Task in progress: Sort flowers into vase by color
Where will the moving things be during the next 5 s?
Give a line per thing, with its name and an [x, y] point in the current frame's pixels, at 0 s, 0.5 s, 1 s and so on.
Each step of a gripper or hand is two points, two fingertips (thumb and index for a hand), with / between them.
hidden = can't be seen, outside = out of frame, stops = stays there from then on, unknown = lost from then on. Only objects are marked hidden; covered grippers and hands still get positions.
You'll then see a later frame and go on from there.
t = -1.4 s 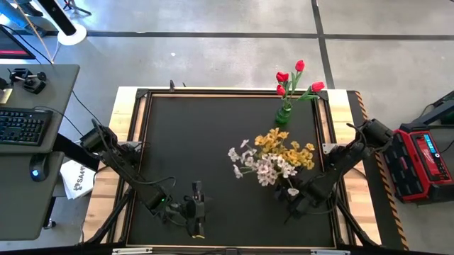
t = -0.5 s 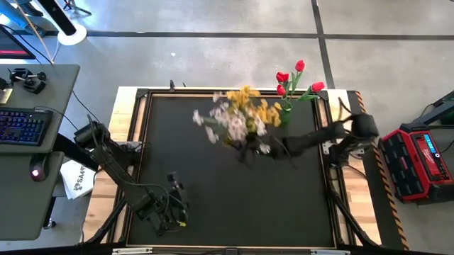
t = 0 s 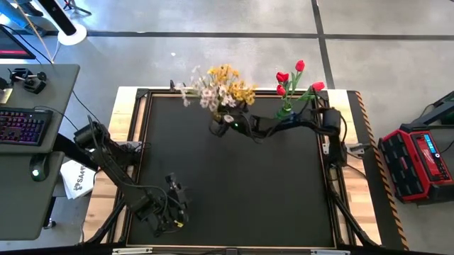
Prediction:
left gripper: [188, 188]/[191, 201] [188, 189]/[191, 201] [188, 189]/[191, 202] [188, 189]/[192, 202] [188, 189]/[192, 202] [188, 189]/[192, 202] [194, 188]/[195, 199] [201, 185]/[200, 196] [209, 173]/[208, 182] [195, 148]/[195, 155] [181, 140]/[182, 145]
right gripper: [217, 121]/[228, 115] [217, 122]/[227, 116] [216, 122]/[227, 116] [216, 123]/[227, 117] [216, 130]/[231, 121] [238, 151]/[246, 144] [269, 170]/[269, 165] [288, 157]/[287, 152] [289, 149]/[288, 144] [286, 145]/[286, 140] [285, 144]/[285, 139]

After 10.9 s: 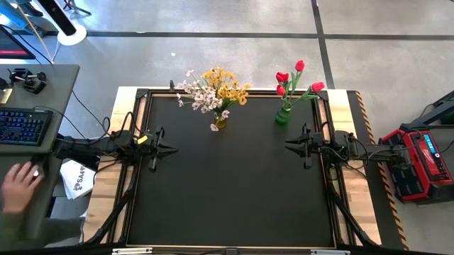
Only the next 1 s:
human hand: [4, 182]/[18, 164] [12, 177]/[25, 161] [20, 173]/[32, 158]

